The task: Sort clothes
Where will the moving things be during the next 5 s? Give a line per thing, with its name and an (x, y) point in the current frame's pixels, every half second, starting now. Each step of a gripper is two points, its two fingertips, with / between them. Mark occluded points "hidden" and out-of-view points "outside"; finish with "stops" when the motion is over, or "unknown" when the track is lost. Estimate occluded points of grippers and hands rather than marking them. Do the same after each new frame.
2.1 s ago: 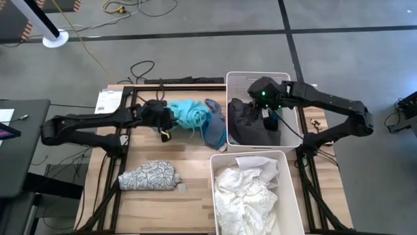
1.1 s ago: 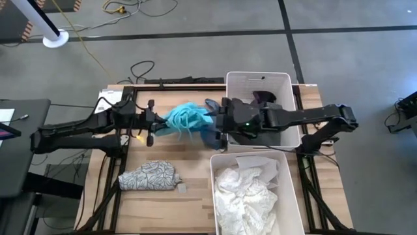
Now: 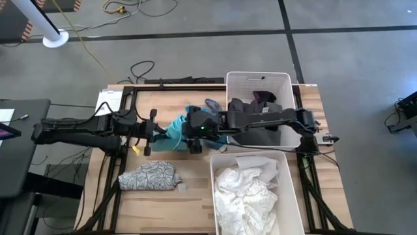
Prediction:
turquoise garment with drawstring: (179, 132) (183, 129) (187, 126) (225, 90) (257, 90) (265, 98) (267, 105) (269, 111) (269, 112) (269, 113) (268, 116)
robot's left gripper: (172, 134)/(172, 135) (172, 135)/(172, 136) (169, 128)/(168, 138) (166, 133)/(165, 143) (167, 135)/(167, 145) (167, 136)/(166, 146) (168, 137)/(167, 147) (168, 137)/(167, 147) (169, 136)/(168, 146) (180, 128)/(181, 137) (192, 119)/(193, 127)
robot's right gripper: (180, 140)/(180, 123) (181, 132)/(181, 131) (188, 123)/(188, 121) (229, 84)/(230, 82) (265, 78)/(266, 76) (265, 91)/(267, 90) (267, 114)/(268, 112) (265, 120)/(268, 117) (256, 121)/(262, 113) (245, 125)/(252, 113) (230, 135)/(233, 121)

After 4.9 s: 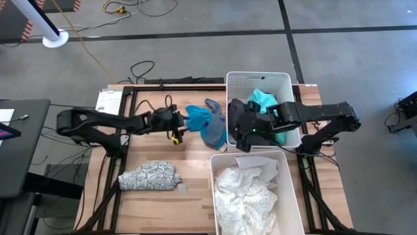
bright blue cloth: (199, 119) (200, 119) (201, 119) (181, 116) (185, 117) (189, 118) (193, 119) (193, 127) (191, 131) (186, 136) (186, 135)
gray-blue sock: (214, 126) (214, 126) (214, 126) (193, 121) (188, 135) (183, 149) (179, 163) stops
robot's left gripper: (189, 120)/(191, 129) (203, 111)/(204, 122) (206, 117)/(206, 124) (186, 111)/(186, 111) (167, 103)/(167, 104) (180, 106)/(180, 106) (188, 109)/(188, 110) (192, 118)/(192, 119) (191, 127)/(191, 128) (191, 134)/(190, 135) (191, 134)/(190, 136)
robot's right gripper: (233, 134)/(237, 120) (227, 133)/(231, 118) (227, 136)/(231, 122) (225, 141)/(228, 126) (223, 143)/(226, 127) (222, 143)/(225, 127) (217, 148)/(218, 131) (199, 136)/(203, 120) (198, 130)/(202, 115) (193, 138)/(195, 124) (196, 132)/(196, 132)

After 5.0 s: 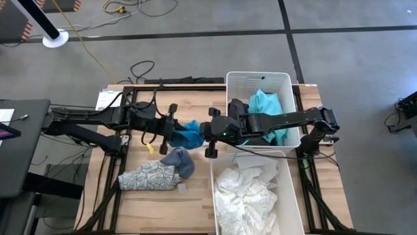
bright blue cloth: (186, 135) (199, 124) (226, 89) (240, 84) (239, 91) (241, 94) stops
gray and white patterned cloth: (150, 177) (150, 177) (150, 177) (150, 177) (150, 177) (150, 177) (150, 178) (150, 179) (152, 180) (161, 181) (177, 176)
robot's left gripper: (191, 134)/(190, 136) (186, 122)/(185, 132) (181, 131)/(180, 142) (177, 148)/(174, 158) (166, 172)/(161, 181) (159, 176)/(155, 185) (159, 174)/(155, 184) (158, 177)/(155, 186) (157, 180)/(156, 182) (165, 183)/(164, 185) (173, 176)/(172, 178)
robot's right gripper: (196, 132)/(196, 132) (206, 118)/(206, 118) (237, 85)/(237, 85) (254, 78)/(254, 78) (249, 85)/(249, 85) (247, 89)/(247, 89) (247, 91)/(248, 91) (248, 94)/(251, 92) (243, 92)/(249, 84) (236, 106)/(241, 96) (227, 145)/(229, 133)

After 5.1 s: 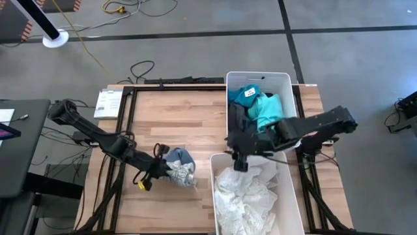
gray and white patterned cloth: (178, 174) (172, 156) (171, 145) (168, 151) (173, 149) (178, 147) (180, 147) (183, 148) (194, 155) (224, 170) (242, 183)
robot's left gripper: (173, 173)/(172, 175) (171, 154)/(171, 156) (167, 144)/(167, 146) (165, 148)/(164, 151) (171, 147)/(171, 149) (176, 141)/(176, 144) (177, 143)/(177, 145) (179, 145)/(178, 149) (179, 141)/(178, 154) (181, 146)/(178, 160) (176, 150)/(173, 162)
robot's right gripper: (225, 150)/(226, 138) (215, 160)/(216, 148) (199, 156)/(200, 143) (182, 148)/(184, 135) (176, 160)/(174, 148) (175, 165)/(173, 148) (171, 154)/(172, 136) (174, 147)/(174, 142) (185, 150)/(185, 148) (221, 162)/(220, 160) (259, 177)/(259, 174)

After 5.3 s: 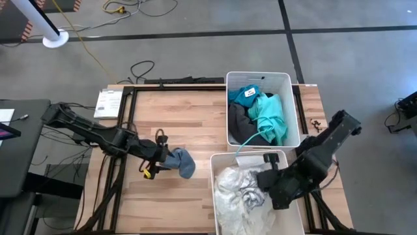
gray-blue sock: (179, 163) (180, 163) (183, 163) (185, 164) (188, 162) (188, 158) (180, 148) (177, 145) stops
gray and white patterned cloth: (253, 191) (247, 196) (244, 199) (244, 199) (246, 199) (249, 198) stops
robot's left gripper: (174, 157)/(170, 168) (176, 162)/(173, 172) (179, 161)/(176, 172) (178, 164)/(178, 165) (181, 161)/(181, 162) (186, 154)/(186, 154) (179, 143)/(179, 143) (177, 140)/(177, 140) (177, 140)/(177, 140) (178, 142)/(178, 142) (177, 145)/(177, 146)
robot's right gripper: (261, 184)/(261, 182) (265, 190)/(265, 188) (263, 193)/(262, 188) (260, 196)/(260, 188) (253, 200)/(252, 192) (230, 187)/(229, 179) (209, 166)/(209, 156) (186, 155)/(187, 141) (181, 150)/(183, 135) (181, 148)/(182, 140) (184, 144)/(184, 143)

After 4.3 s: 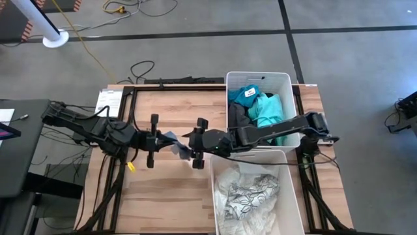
gray-blue sock: (177, 145) (179, 144) (191, 139) (220, 126) (244, 113) (250, 119) (251, 122) (251, 122) (252, 127) (249, 131) (246, 131)
robot's left gripper: (177, 141)/(177, 141) (177, 144)/(177, 144) (177, 141)/(176, 148) (166, 134)/(165, 143) (157, 136)/(157, 145) (158, 144)/(158, 152) (163, 145)/(162, 153) (165, 149)/(163, 156) (162, 150)/(159, 158) stops
robot's right gripper: (181, 149)/(183, 136) (183, 146)/(183, 143) (193, 134)/(193, 134) (220, 112)/(220, 112) (251, 101)/(251, 101) (257, 116)/(257, 116) (257, 122)/(257, 122) (249, 127)/(251, 120) (257, 134)/(258, 124) (268, 125)/(271, 117) (270, 145)/(269, 134)

